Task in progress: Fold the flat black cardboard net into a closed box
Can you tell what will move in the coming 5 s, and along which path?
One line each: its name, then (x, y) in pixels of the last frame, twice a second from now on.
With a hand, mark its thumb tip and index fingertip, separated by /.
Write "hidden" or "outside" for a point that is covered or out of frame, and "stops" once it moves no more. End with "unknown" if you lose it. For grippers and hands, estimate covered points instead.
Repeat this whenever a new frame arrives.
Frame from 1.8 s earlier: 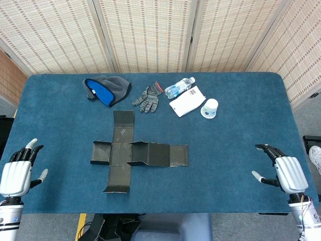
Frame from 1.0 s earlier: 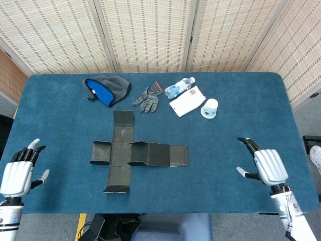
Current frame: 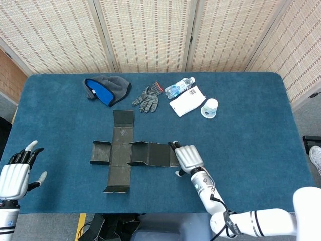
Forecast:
left robot hand: (46, 173)/(43, 149) (45, 173)/(43, 149) (44, 174)/(42, 150) (43, 174)/(41, 151) (41, 172)/(39, 150) (47, 161)/(48, 139) (67, 157)/(73, 133) (82, 157)/(93, 131) (88, 159)/(99, 134) (94, 160)/(105, 135) (99, 162)/(110, 132)
right robot hand: (177, 173)/(169, 143) (169, 170)/(162, 142) (164, 169)/(158, 143) (161, 168)/(154, 142) (157, 167)/(152, 141) (159, 168)/(153, 141) (161, 167)/(155, 141) stops

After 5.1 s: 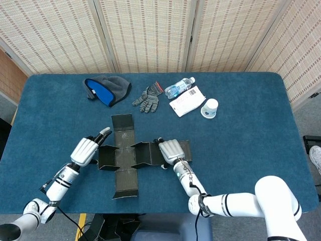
black cardboard box net: (137, 155) (138, 156) (137, 157) (135, 158) (133, 158) (132, 157) (132, 157) (134, 157) (134, 159) (134, 159) (130, 157)
left robot hand: (100, 162)/(111, 132) (107, 161)/(111, 130) (110, 164)/(110, 131) (112, 171)/(113, 138) (114, 176)/(115, 142) (116, 178)/(119, 147) (118, 178)/(122, 150) (122, 178)/(124, 151) (125, 179)/(125, 152) (125, 178)/(125, 153) (122, 175)/(120, 152)
right robot hand: (162, 166)/(154, 141) (162, 163)/(150, 139) (159, 160)/(142, 140) (150, 160)/(134, 142) (144, 160)/(129, 145) (142, 160)/(126, 146) (142, 160)/(126, 146) (142, 159)/(127, 145) (141, 159)/(127, 144) (141, 159)/(127, 144) (143, 156)/(125, 141)

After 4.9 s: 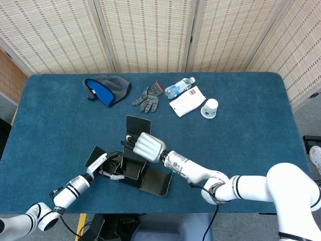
black cardboard box net: (132, 160) (121, 149) (111, 138) (111, 132) (111, 128) (112, 128) (116, 132) (121, 136) (124, 141) stops
left robot hand: (124, 177)/(122, 154) (112, 167)/(111, 144) (102, 156)/(101, 134) (102, 149)/(100, 128) (102, 145)/(100, 125) (103, 145)/(102, 125) (108, 152)/(106, 131) (113, 158)/(112, 136) (120, 164)/(117, 141) (119, 168)/(115, 144) (119, 169)/(117, 143)
right robot hand: (140, 157)/(121, 143) (157, 155)/(139, 133) (174, 153)/(156, 124) (168, 156)/(151, 129) (157, 157)/(143, 130) (149, 155)/(134, 130) (145, 153)/(128, 129) (142, 154)/(124, 132) (140, 158)/(123, 141) (138, 161)/(119, 148) (137, 163)/(119, 152)

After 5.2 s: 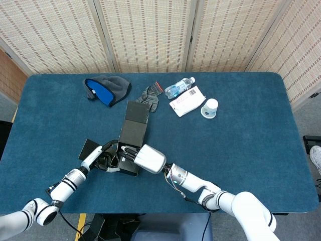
black cardboard box net: (126, 142) (126, 143) (127, 143) (128, 142) (132, 141) (136, 141) (135, 142) (132, 143) (132, 143) (132, 143) (128, 143)
left robot hand: (119, 170)/(118, 142) (120, 169)/(118, 144) (120, 169)/(119, 144) (120, 169)/(120, 144) (120, 168)/(121, 144) (121, 168)/(123, 144) (121, 168)/(123, 144) (119, 170)/(120, 144) (113, 173)/(113, 143) (106, 170)/(104, 139) (99, 168)/(94, 136)
right robot hand: (137, 164)/(119, 154) (137, 164)/(123, 157) (137, 165)/(127, 160) (138, 166)/(128, 161) (138, 168)/(129, 162) (138, 169)/(130, 162) (139, 170)/(131, 160) (140, 168)/(126, 154) (160, 170)/(150, 147) (165, 181)/(159, 149) (143, 172)/(142, 141)

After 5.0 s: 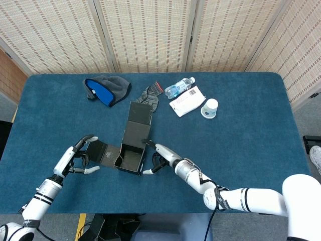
black cardboard box net: (128, 143) (123, 140) (123, 140) (123, 140) (123, 140) (122, 140) (125, 133) (138, 123) (141, 123) (138, 126) (136, 128)
left robot hand: (99, 168)/(94, 136) (95, 167)/(90, 135) (98, 168)/(93, 135) (95, 167)/(90, 135) (94, 167)/(88, 134) (92, 166)/(87, 133) (87, 160)/(79, 128) (76, 150)/(60, 116) (86, 148)/(72, 115) (99, 147)/(85, 114) (103, 149)/(92, 114)
right robot hand: (143, 172)/(142, 141) (143, 164)/(140, 132) (152, 172)/(150, 140) (146, 171)/(146, 139) (141, 170)/(144, 141) (139, 169)/(142, 142) (139, 163)/(145, 137) (147, 153)/(158, 131) (151, 152)/(163, 135) (149, 155)/(161, 136) (145, 159)/(155, 137)

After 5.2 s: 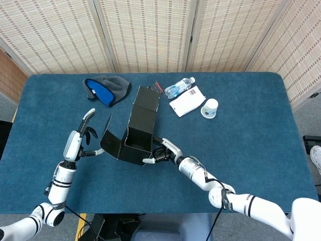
black cardboard box net: (135, 129) (133, 130) (133, 131) (133, 131) (132, 131) (131, 131) (129, 133) (126, 136) (125, 139) (128, 142) (130, 143)
left robot hand: (104, 150)/(94, 114) (109, 150)/(100, 116) (111, 150)/(107, 122) (114, 151)/(116, 133) (117, 153)/(120, 138) (116, 154)/(121, 140) (116, 158)/(122, 145) (116, 165)/(123, 150) (117, 172)/(123, 156) (119, 178)/(125, 161) (120, 181)/(128, 164)
right robot hand: (143, 161)/(152, 138) (141, 162)/(150, 139) (140, 163)/(149, 140) (140, 164)/(148, 140) (140, 165)/(146, 140) (139, 165)/(145, 139) (138, 165)/(143, 139) (138, 166)/(141, 140) (139, 167)/(140, 142) (143, 170)/(142, 145) (147, 172)/(145, 146)

